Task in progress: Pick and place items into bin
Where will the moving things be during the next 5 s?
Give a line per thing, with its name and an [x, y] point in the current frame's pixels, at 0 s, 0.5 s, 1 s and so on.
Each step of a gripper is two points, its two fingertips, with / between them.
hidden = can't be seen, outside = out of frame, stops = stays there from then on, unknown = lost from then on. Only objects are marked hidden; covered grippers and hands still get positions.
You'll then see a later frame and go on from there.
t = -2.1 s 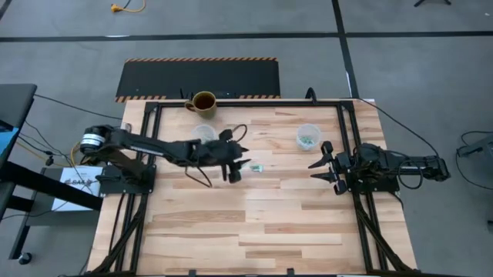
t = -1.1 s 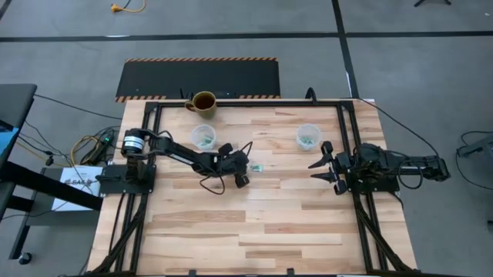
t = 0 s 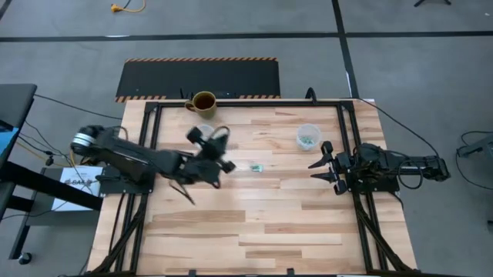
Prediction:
robot's left gripper: [227, 134]/[227, 134] [205, 133]/[205, 133] [205, 132]/[205, 132] [205, 130]/[209, 133] [243, 152]/[246, 158] [263, 163]/[266, 169] [258, 164]/[261, 168] [263, 167]/[263, 167] [233, 135]/[233, 135] [208, 133]/[208, 133] [208, 139]/[208, 139]

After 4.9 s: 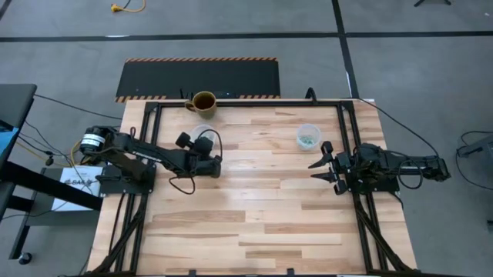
robot's left gripper: [207, 138]/[208, 138] [206, 135]/[208, 136] [205, 130]/[213, 135] [210, 139]/[212, 148] [188, 141]/[189, 149] [193, 148]/[193, 156] stops

